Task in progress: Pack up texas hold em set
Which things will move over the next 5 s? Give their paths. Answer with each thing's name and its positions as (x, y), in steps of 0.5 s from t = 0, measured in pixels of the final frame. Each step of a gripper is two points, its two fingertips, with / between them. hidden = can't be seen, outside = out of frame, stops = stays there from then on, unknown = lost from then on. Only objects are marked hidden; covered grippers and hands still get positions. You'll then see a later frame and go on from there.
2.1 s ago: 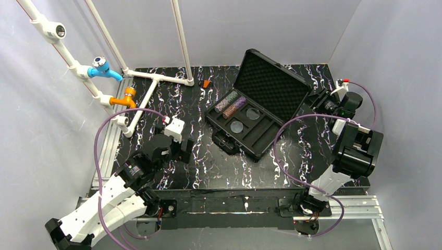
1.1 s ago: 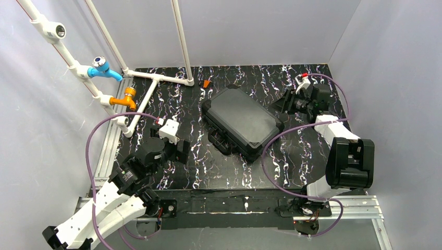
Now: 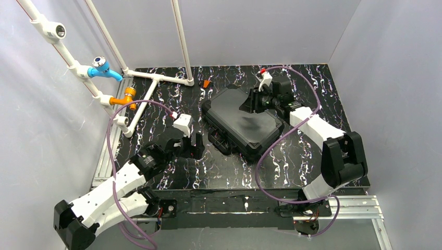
robot's left gripper: (188, 141)/(205, 147) (195, 147)/(208, 151) (200, 149)/(208, 151) (204, 152)/(208, 153) (211, 150)/(211, 150) (214, 147)/(214, 147) (215, 145)/(215, 145) (216, 145)/(216, 145) (217, 145)/(217, 145) stops
robot's right gripper: (239, 108)/(245, 107) (230, 113)/(235, 112) (230, 121)/(234, 120) (231, 123)/(235, 121) stops

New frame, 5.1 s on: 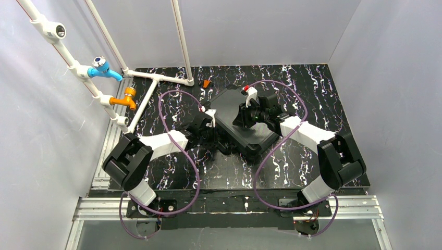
robot's left gripper: (219, 144)/(219, 144) (225, 141)/(225, 141) (228, 141)/(228, 141) (221, 132)/(221, 132) (219, 134)/(219, 134) (220, 138)/(220, 138) (220, 136)/(220, 136) (222, 136)/(222, 136) (221, 138)/(221, 138) (221, 137)/(221, 137) (220, 132)/(220, 132)

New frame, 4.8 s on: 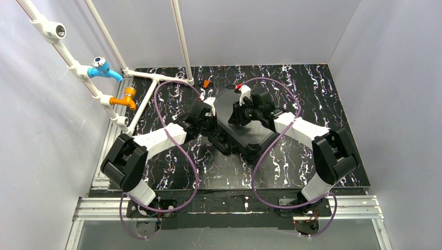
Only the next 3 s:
robot's left gripper: (220, 131)/(220, 131) (215, 126)/(215, 126) (203, 128)/(206, 129) (182, 129)/(199, 136) (167, 137)/(187, 145) (158, 138)/(179, 144) (154, 138)/(176, 143)
robot's right gripper: (229, 123)/(231, 122) (230, 126)/(233, 124) (228, 128)/(236, 124) (225, 119)/(241, 113) (232, 111)/(249, 105) (262, 101)/(284, 102) (279, 98)/(301, 104)

